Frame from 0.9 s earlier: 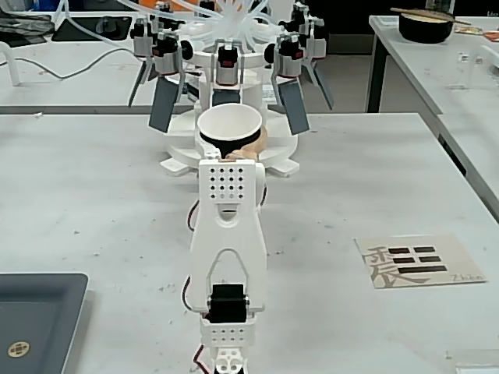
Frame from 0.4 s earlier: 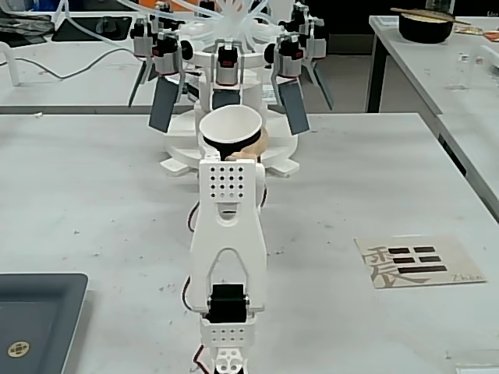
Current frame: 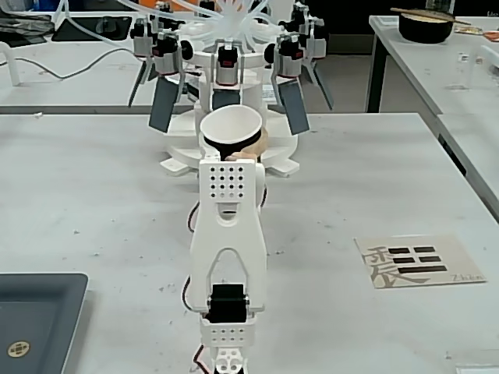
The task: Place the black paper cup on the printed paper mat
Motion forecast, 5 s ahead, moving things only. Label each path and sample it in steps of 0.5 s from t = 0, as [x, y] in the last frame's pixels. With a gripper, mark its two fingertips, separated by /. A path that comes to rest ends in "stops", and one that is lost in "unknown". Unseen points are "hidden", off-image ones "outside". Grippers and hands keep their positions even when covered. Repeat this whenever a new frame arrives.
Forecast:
black paper cup: [231, 149] [232, 151] [232, 165] [238, 179] [279, 186] [325, 200] [370, 223] [390, 223] [410, 223] [430, 224] [425, 224]
gripper: [240, 139]/[235, 139] [240, 143]/[235, 143] [239, 158]/[235, 157] [244, 171]/[240, 171] [284, 177]/[280, 176] [330, 191]/[326, 189] [375, 215]/[371, 213] [414, 211]/[410, 209] [432, 204]/[428, 202] [434, 211]/[431, 209] [428, 210]/[425, 208]

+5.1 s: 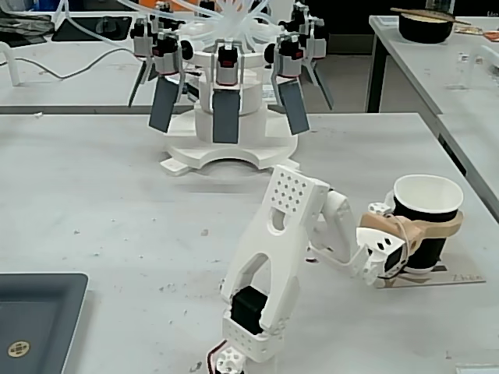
gripper: [428, 212]/[424, 210] [429, 213]/[412, 204] [435, 225]/[395, 200] [424, 223]/[377, 196] [407, 210]/[357, 183] [337, 176]/[281, 161] [279, 163]/[225, 159] [234, 160]/[193, 163] [231, 139]/[203, 140] [230, 130]/[212, 130] [230, 134]/[221, 134]

